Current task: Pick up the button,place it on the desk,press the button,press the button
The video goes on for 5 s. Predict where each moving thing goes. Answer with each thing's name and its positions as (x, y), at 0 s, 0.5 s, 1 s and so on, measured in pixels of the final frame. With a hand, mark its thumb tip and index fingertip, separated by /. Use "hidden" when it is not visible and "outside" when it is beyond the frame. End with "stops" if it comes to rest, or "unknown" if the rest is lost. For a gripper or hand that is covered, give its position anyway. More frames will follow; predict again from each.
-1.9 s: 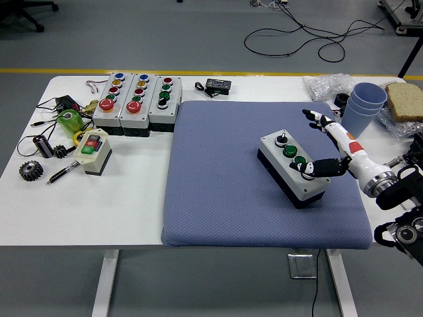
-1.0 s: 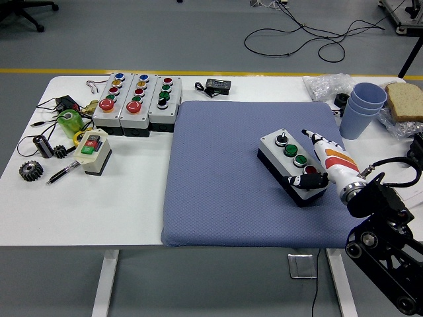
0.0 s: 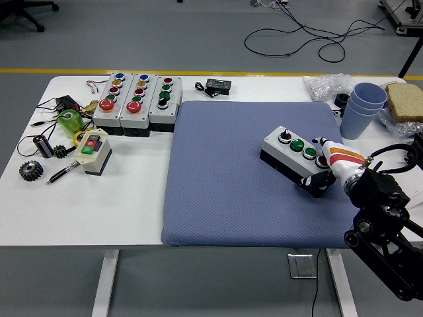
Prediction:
grey four-button control box: (297, 161) (299, 162) (290, 144) (247, 179) (244, 192) (246, 193) (245, 198) (244, 200) (244, 200) (244, 200) (244, 193)
white and black robot hand: (301, 182)/(313, 141) (301, 185)/(315, 147) (297, 168)/(307, 127) (262, 199)/(252, 156) (257, 212)/(247, 169) (260, 213)/(249, 170) (261, 216)/(245, 174) (260, 216)/(242, 173) (245, 215)/(229, 158) (220, 217)/(205, 158) (222, 203)/(211, 144)

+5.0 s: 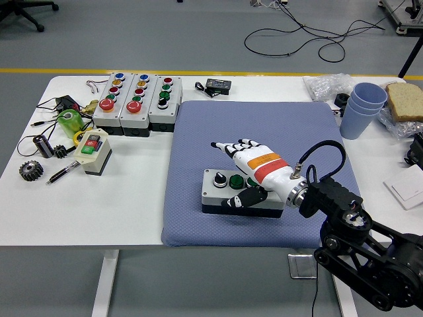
white and black robot hand: (222, 203)/(211, 144) (235, 195)/(225, 133) (291, 189)/(293, 145) (282, 213)/(288, 180) (266, 213)/(272, 180) (256, 217)/(261, 185) (262, 214)/(266, 181) (264, 215)/(268, 181) (255, 216)/(260, 181) (243, 214)/(247, 179) (246, 217)/(251, 182)

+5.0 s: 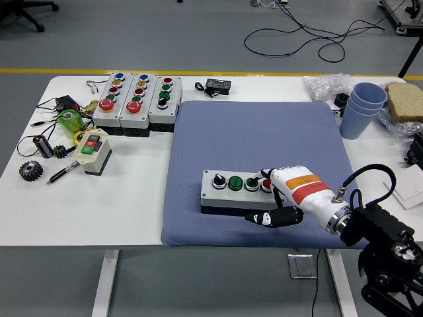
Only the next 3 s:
white and black robot hand: (246, 217)/(251, 182) (249, 198)/(254, 164) (268, 150)/(277, 117) (325, 138)/(320, 106) (348, 145)/(334, 124) (346, 148)/(332, 127) (351, 146)/(337, 125)

